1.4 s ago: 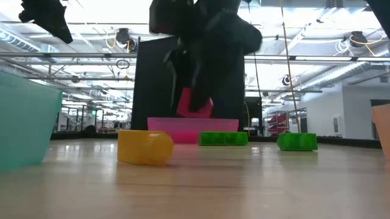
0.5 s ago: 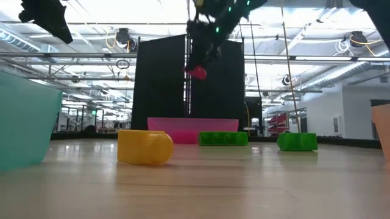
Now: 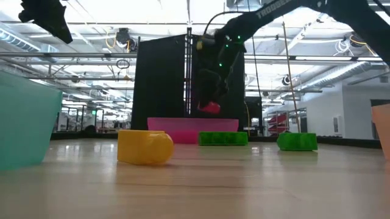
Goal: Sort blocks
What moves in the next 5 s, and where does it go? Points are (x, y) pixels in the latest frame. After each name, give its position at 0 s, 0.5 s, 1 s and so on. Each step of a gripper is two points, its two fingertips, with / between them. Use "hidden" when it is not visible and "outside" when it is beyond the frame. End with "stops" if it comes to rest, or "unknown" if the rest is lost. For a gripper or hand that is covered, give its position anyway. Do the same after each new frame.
red block: (209, 107) (214, 109) (220, 112) (225, 114) (221, 114) (217, 113) (214, 114) hidden hidden hidden hidden
robot's right gripper: (199, 108)/(205, 109) (210, 123)/(215, 125) (212, 118)/(216, 120) (221, 120)/(220, 117) (222, 122)/(220, 116) (210, 121)/(205, 112) (215, 123)/(211, 116) (217, 121)/(212, 111) (204, 81)/(198, 83) (205, 123)/(197, 122) (213, 140)/(206, 137)

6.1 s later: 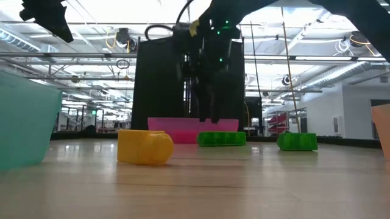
long green block: (222, 139) (222, 139) (231, 139) (186, 85) hidden hidden (6, 24) (4, 43) (1, 66) hidden hidden
robot's right gripper: (210, 125)/(201, 123) (216, 151)/(207, 147) (215, 152)/(211, 150) (174, 94)/(174, 95) outside outside outside outside outside outside (182, 43)/(175, 55)

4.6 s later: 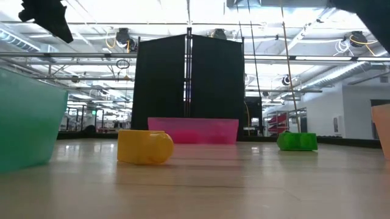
short green block: (297, 142) (297, 142) (297, 142) (297, 142) (297, 142) (297, 142) (301, 142) (239, 83) (172, 24) hidden hidden
robot's right gripper: outside (207, 53)/(196, 64) (271, 62)/(262, 70) (291, 120)/(283, 117) (281, 136)/(274, 132) (293, 161)/(282, 154) (291, 161)/(286, 159) (243, 118)/(243, 120) (164, 19)/(167, 28) outside outside

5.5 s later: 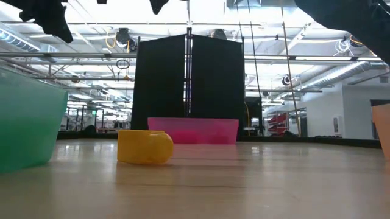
yellow block: (145, 147) (145, 147) (145, 147) (145, 147) (145, 147) (145, 147) (148, 146) (173, 100) (204, 38) hidden hidden
robot's right gripper: outside outside outside outside (105, 64)/(136, 79) (100, 125)/(143, 133) (120, 170)/(146, 169) (135, 138)/(148, 138) (194, 48)/(199, 50) outside (385, 11)/(386, 19)

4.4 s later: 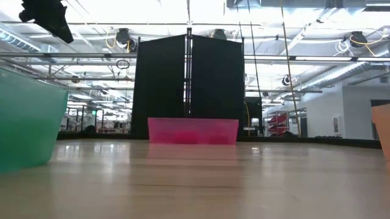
robot's left gripper: (71, 42)/(73, 42) (71, 42)/(73, 42) (71, 42)/(72, 42) (71, 42)/(73, 42) (75, 40)/(77, 39) (90, 29)/(91, 29) outside outside outside (80, 36)/(78, 31) (94, 38)/(92, 34)
robot's right gripper: outside outside/(370, 3) outside outside outside outside outside outside outside outside outside

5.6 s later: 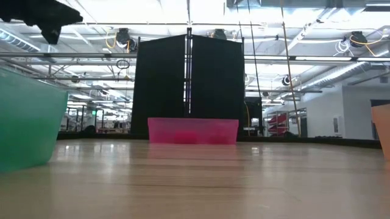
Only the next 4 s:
robot's left gripper: (79, 15)/(77, 11) (91, 39)/(89, 35) (97, 59)/(95, 55) stops
robot's right gripper: outside outside outside (384, 7)/(334, 29) (342, 31)/(312, 48) stops

